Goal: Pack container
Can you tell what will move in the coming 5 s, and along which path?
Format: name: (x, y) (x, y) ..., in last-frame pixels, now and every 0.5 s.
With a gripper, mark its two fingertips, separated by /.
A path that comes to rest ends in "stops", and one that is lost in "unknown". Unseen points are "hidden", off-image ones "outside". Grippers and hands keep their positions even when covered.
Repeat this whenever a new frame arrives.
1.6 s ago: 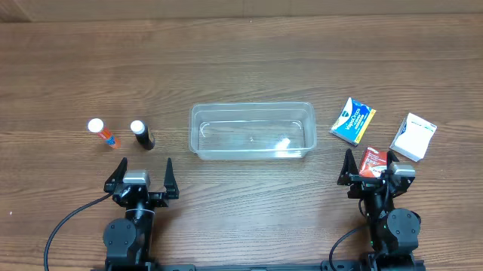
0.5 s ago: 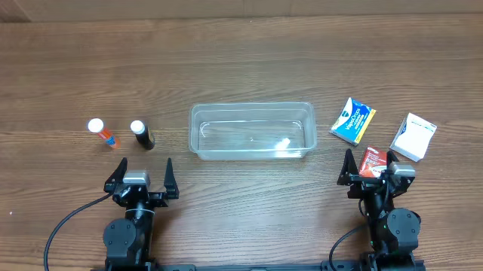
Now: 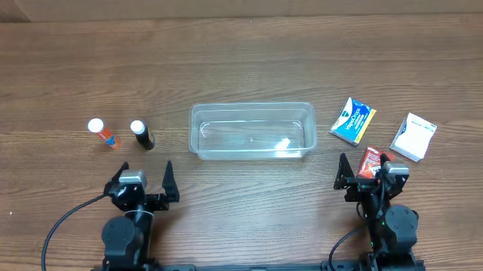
dark bottle with white cap: (143, 135) (143, 135) (143, 135) (143, 135) (144, 135) (169, 131) (211, 124) (206, 124) stops
robot's left gripper: (128, 164)/(168, 163) (122, 164)/(165, 160) (109, 137)/(150, 126) (122, 130)/(157, 122) (137, 132)/(148, 129) (158, 108)/(167, 107) (207, 117)/(215, 117) (200, 118)/(211, 118) (159, 104)/(200, 99) (81, 146)/(114, 123) (99, 135)/(107, 130)

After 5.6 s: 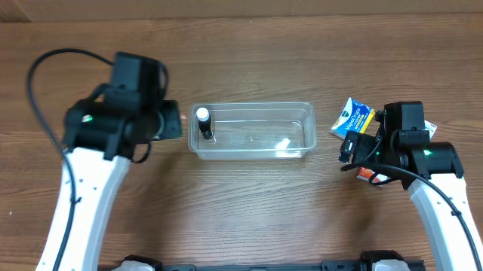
orange tube with white cap: hidden (200, 134) (201, 138) (201, 138) (201, 138) (201, 138) (201, 138) (201, 138) (204, 138) (210, 139) (210, 139)
blue and yellow VapoDrops box: (352, 121) (352, 121) (352, 121) (352, 121) (352, 121) (352, 123) (334, 115) (303, 118) (293, 130) (292, 135) (292, 135)
robot's left gripper: (159, 121)/(169, 120) (197, 139)/(205, 139) (195, 140)/(212, 139) (171, 99)/(210, 98) (102, 100)/(148, 84) (103, 100)/(149, 84) stops
robot's right gripper: (343, 149)/(380, 160) (343, 149)/(380, 160) (343, 149)/(380, 160) (342, 149)/(380, 161) (343, 111)/(376, 126) (340, 120)/(366, 131) (339, 114)/(362, 122) (284, 125)/(309, 123) (277, 137)/(304, 135) (332, 67)/(374, 78) (414, 116)/(443, 139)

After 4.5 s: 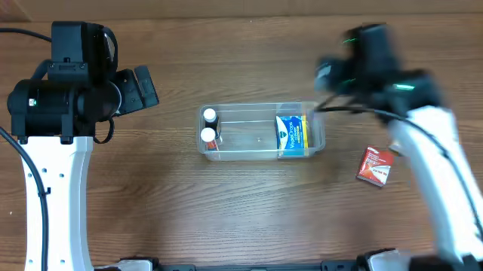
white box: (414, 137) (412, 139) (410, 140) (398, 141) (346, 139) (293, 137) (262, 136) stops
red box: (375, 166) (375, 166) (375, 166) (375, 166) (375, 166) (375, 166) (375, 166) (375, 166) (375, 167) (369, 153) (343, 124)
robot's right gripper: (332, 67)/(374, 78) (414, 116)/(443, 139) (397, 128)/(425, 150) (393, 129)/(414, 146) (256, 110)/(286, 108) (247, 132)/(274, 129) (251, 135)/(283, 133) (382, 122)/(414, 146) (364, 153)/(395, 172) (362, 161)/(384, 175) (304, 109)/(331, 113)

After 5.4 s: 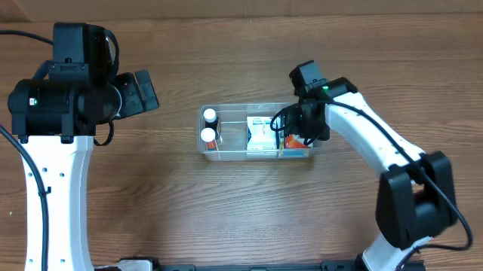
dark bottle with white cap: (212, 124) (217, 123) (216, 123) (204, 122) (197, 122) stops
orange tube with white cap: (210, 139) (216, 139) (214, 138) (201, 138) (194, 138) stops
blue and yellow VapoDrops box: (292, 135) (297, 135) (296, 135) (284, 135) (277, 135) stops
white box: (262, 135) (266, 135) (265, 135) (253, 135) (246, 135) stops
red box: (299, 133) (299, 135) (296, 136) (284, 136) (278, 136) stops
clear plastic container: (261, 131) (268, 131) (266, 131) (254, 131) (245, 131) stops
robot's left gripper: (104, 108)/(150, 93) (104, 108)/(150, 94) (104, 109)/(150, 94) (104, 109)/(150, 94) (103, 95)/(150, 83) (99, 102)/(148, 94) (102, 211)/(148, 203) (102, 214)/(149, 205) (103, 214)/(149, 205) (103, 214)/(149, 205) (104, 201)/(150, 193)
robot's right gripper: (284, 133)/(309, 134) (285, 117)/(322, 118) (345, 128)/(346, 128) (313, 132)/(314, 132) (314, 91)/(343, 93) (354, 76)/(399, 84) (363, 166)/(405, 168) (360, 173)/(404, 172) (351, 148)/(392, 144) (345, 153)/(383, 152) (345, 153)/(383, 152)

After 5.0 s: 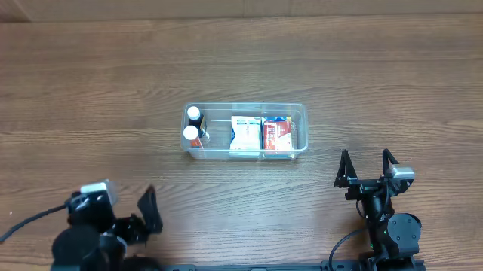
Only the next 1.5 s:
robot's left gripper: (106, 196)/(151, 188) (116, 152)/(161, 152) (130, 159)/(172, 162) (130, 159)/(172, 162)

